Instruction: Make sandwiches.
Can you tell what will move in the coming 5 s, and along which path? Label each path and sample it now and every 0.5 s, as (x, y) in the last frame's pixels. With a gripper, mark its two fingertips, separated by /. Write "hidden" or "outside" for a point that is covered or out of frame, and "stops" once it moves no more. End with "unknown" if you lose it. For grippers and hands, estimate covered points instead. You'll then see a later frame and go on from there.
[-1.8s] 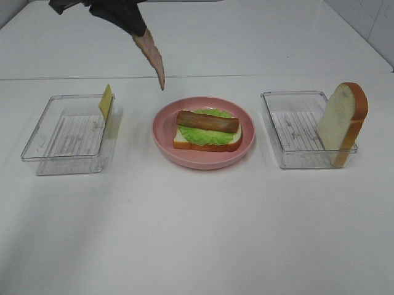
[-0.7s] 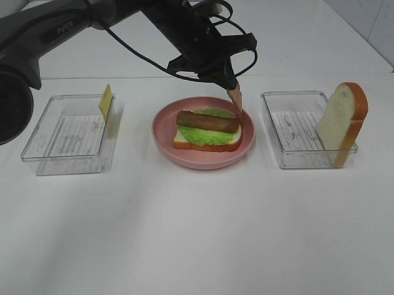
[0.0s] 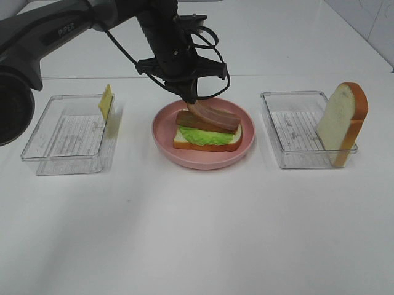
yellow cheese slice: (106, 103) (106, 103) (106, 103) (106, 103) (106, 103) (106, 103) (106, 103) (104, 105) (105, 102) (109, 89) (159, 86)
left gripper: (191, 103)/(194, 103) (176, 102)/(208, 103) (163, 83)/(215, 85) (108, 57)/(166, 60) (68, 72)/(125, 73) (73, 101)/(126, 99) (79, 111)/(121, 109) (90, 111)/(107, 110) (103, 105)/(106, 104) (109, 88)/(112, 88) (159, 85)/(162, 83)

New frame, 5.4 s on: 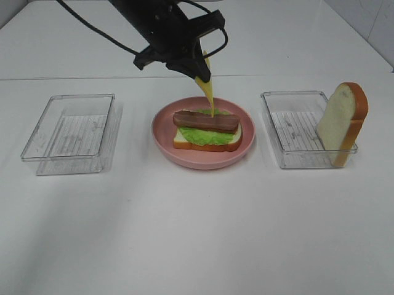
yellow cheese slice: (206, 83) (225, 101) (211, 112) (202, 117) (201, 120) (198, 122) stops
left gripper: (205, 82)/(209, 81) (224, 100)/(228, 98) (201, 114)/(205, 113) (189, 116)/(195, 116) (174, 109)/(199, 109) (135, 75)/(186, 76) (65, 38)/(110, 39) (0, 32)/(25, 33) outside outside outside

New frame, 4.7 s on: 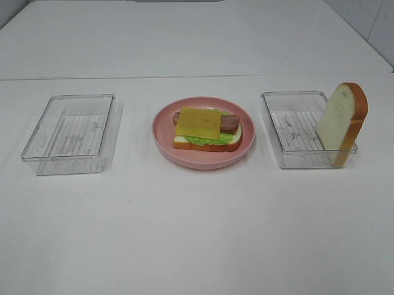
right gripper: outside outside outside outside outside outside (347, 78)/(393, 78) (334, 98)/(389, 98) (324, 116)/(380, 115) (328, 122)/(370, 122) (341, 122)/(361, 118)

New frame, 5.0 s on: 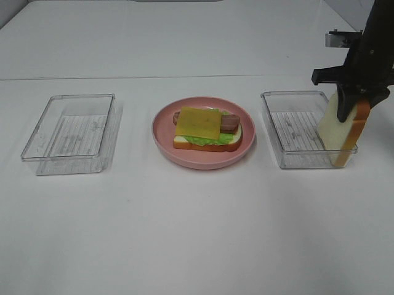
white bread slice: (344, 124) (312, 93) (281, 63) (249, 60) (216, 77) (198, 93) (203, 108) (206, 114) (208, 117) stops
right gripper: (341, 122)/(361, 118) (312, 90)/(330, 91) (283, 59)/(300, 63) (252, 57)/(268, 63) (220, 74)/(234, 82) (202, 90)/(215, 99) (207, 105)/(220, 112) (209, 109)/(229, 121) (226, 107)/(254, 121) (275, 86)/(319, 91) outside

